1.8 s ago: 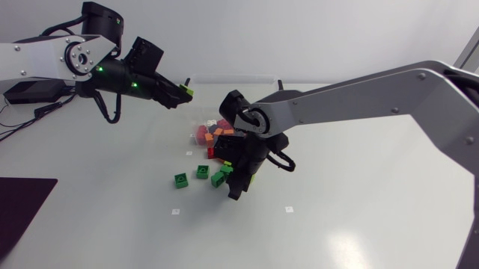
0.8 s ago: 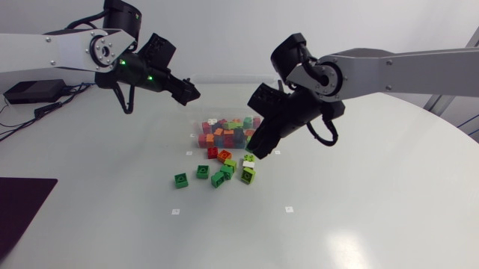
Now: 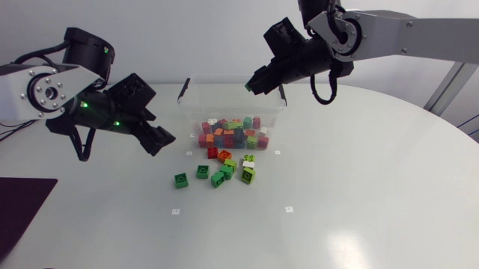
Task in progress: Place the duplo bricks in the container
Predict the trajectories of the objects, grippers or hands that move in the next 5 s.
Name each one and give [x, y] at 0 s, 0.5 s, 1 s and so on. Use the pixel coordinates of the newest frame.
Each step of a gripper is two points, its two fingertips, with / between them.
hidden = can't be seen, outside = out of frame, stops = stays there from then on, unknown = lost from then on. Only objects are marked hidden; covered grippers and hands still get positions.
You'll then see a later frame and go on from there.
green duplo brick: [250, 86] [244, 83] [241, 97] [241, 127] stops
green duplo brick: [180, 180] [180, 180] [180, 180] [180, 180] [181, 180] [182, 174] [191, 137] [205, 95] [214, 77] [215, 79] [208, 116]
robot's left gripper: [156, 122]/[176, 145] [157, 148]/[172, 174] [161, 160]/[174, 185] [167, 167]/[177, 192] [178, 174]/[184, 194] [182, 179]/[185, 190] [192, 145]/[195, 156] [206, 90]/[211, 98] [211, 77]/[217, 83] [213, 70]/[220, 76] [201, 66]/[218, 79]
robot's right gripper: [248, 88]/[256, 83] [240, 81]/[248, 77] [234, 85]/[250, 78] [238, 89]/[261, 76] [254, 160]/[271, 140] [256, 186]/[271, 164] [253, 194]/[266, 172] [250, 196]/[263, 174] [250, 196]/[263, 175] [250, 195]/[263, 174] [249, 186]/[263, 167]

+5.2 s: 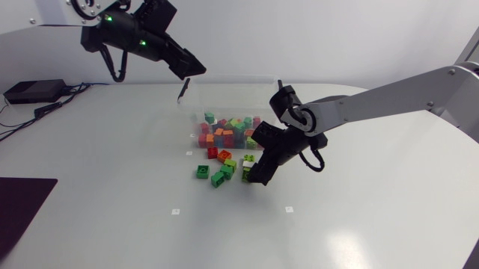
lime duplo brick: [248, 176] [247, 176] [246, 179] [258, 171] [265, 153] [262, 114] [256, 91] [251, 84] [246, 117] [245, 122] [246, 122]
green duplo brick: [203, 172] [203, 172] [203, 172] [203, 172] [203, 172] [203, 172] [202, 175] [197, 170] [197, 123] [205, 96] [215, 73]
robot's left gripper: [188, 59]/[207, 76] [170, 81]/[188, 105] [165, 112]/[179, 140] [175, 146]/[181, 174] [194, 158]/[196, 184] [207, 164]/[207, 189] [205, 175]/[205, 185] [200, 169]/[199, 179] [198, 122]/[199, 132] [205, 70]/[211, 78] [213, 69]/[220, 74]
robot's right gripper: [248, 184]/[261, 166] [243, 190]/[254, 174] [244, 187]/[248, 182] [257, 177]/[261, 172] [264, 160]/[268, 154] [260, 120]/[265, 115] [252, 95]/[257, 93] [249, 87]/[254, 84] [242, 89]/[253, 84] [246, 95]/[267, 84] [257, 124]/[278, 109]

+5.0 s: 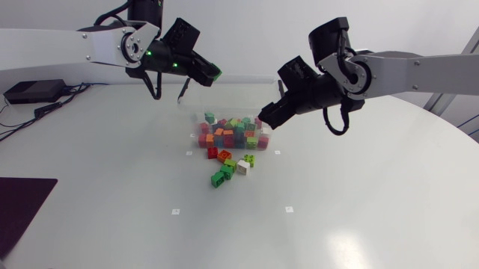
green duplo brick: [215, 73] [217, 76] [219, 78] [222, 112] [223, 119] stops
white duplo brick: [243, 167] [243, 167] [243, 167] [243, 167] hidden hidden [242, 166] hidden [275, 138] [276, 115] [273, 92]
robot's left gripper: [212, 69]/[219, 75] [214, 72]/[221, 76] [214, 72]/[222, 78] [196, 55]/[218, 69] [182, 103]/[200, 129] [188, 146]/[199, 173] [189, 154]/[199, 180] [199, 171]/[208, 198] [203, 163]/[216, 186] [209, 169]/[222, 190] [212, 177]/[217, 185]
robot's right gripper: [257, 122]/[278, 108] [259, 129]/[280, 113] [264, 98]/[288, 80] [252, 142]/[272, 122] [244, 172]/[259, 153] [238, 175]/[251, 157] [240, 178]/[249, 166] [245, 176]/[248, 171] [266, 154]/[270, 149] [275, 124]/[280, 119] [271, 89]/[277, 85]

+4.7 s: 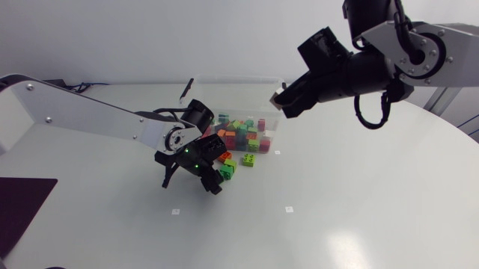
white duplo brick: [277, 99] [270, 88] [263, 81] [257, 99] [259, 128] [260, 130] [262, 131] [262, 132] hidden hidden [262, 127]
green duplo brick: hidden hidden [214, 153] [209, 110] [210, 72] [216, 94] [222, 122] [223, 128] stops
robot's left gripper: [211, 173]/[220, 187] [212, 174]/[217, 181] [210, 161]/[215, 169] [198, 108]/[204, 115] [202, 70]/[210, 75] [211, 76]/[219, 80] [209, 71]/[224, 79] [192, 66]/[212, 78] [191, 129]/[203, 150] [195, 148]/[205, 168] [195, 153]/[205, 173]
robot's right gripper: [274, 104]/[280, 99] [267, 88]/[273, 85] [261, 82]/[267, 79] [249, 95]/[260, 90] [249, 102]/[270, 89] [263, 126]/[284, 109] [267, 129]/[289, 109] [267, 126]/[289, 101] [253, 184]/[266, 159] [243, 176]/[254, 154] [247, 174]/[256, 154]

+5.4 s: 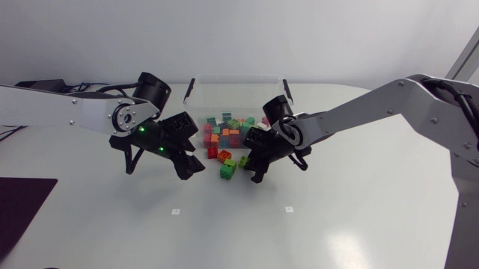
lime duplo brick: [245, 162] [261, 156] [280, 130] [292, 110] [282, 101] [273, 91] [263, 87] [254, 101] [245, 116] [241, 122] [241, 122]
green duplo brick: [226, 172] [226, 172] hidden [226, 172] hidden hidden hidden hidden [214, 83] [217, 93] [223, 111]
robot's left gripper: [195, 153]/[204, 174] [207, 164]/[216, 185] [220, 159]/[237, 176] [218, 168]/[238, 182] [223, 175]/[233, 180] [217, 177]/[226, 182] [202, 143]/[211, 148] [202, 91]/[212, 95] [206, 82]/[215, 86] [208, 82]/[221, 87] [185, 60]/[208, 68]
robot's right gripper: [246, 171]/[249, 163] [261, 163]/[264, 154] [278, 142]/[283, 134] [291, 121]/[298, 113] [296, 96]/[303, 88] [280, 86]/[287, 80] [259, 95]/[266, 89] [251, 93]/[268, 79] [257, 116]/[276, 97] [249, 163]/[264, 143] [237, 176]/[250, 157]

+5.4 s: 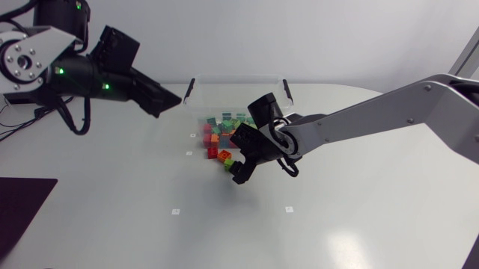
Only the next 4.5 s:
lime duplo brick: [230, 166] [229, 165] [229, 166] [236, 156] [249, 129] [256, 105] [254, 96] [251, 86] [247, 77] [248, 76]
robot's left gripper: [161, 88]/[183, 104] [159, 141]/[176, 160] [163, 149]/[178, 168] [188, 158]/[202, 177] [211, 162]/[225, 180] [218, 160]/[233, 176] [218, 158]/[234, 173] [221, 158]/[236, 173] [224, 158]/[233, 167] [216, 169]/[222, 176]
robot's right gripper: [230, 174]/[242, 155] [227, 171]/[235, 158] [225, 172]/[229, 165] [237, 158]/[241, 152] [246, 129]/[250, 123] [254, 109]/[259, 104] [252, 97]/[257, 91] [248, 91]/[253, 86] [245, 82]/[250, 77] [247, 78]/[252, 74]

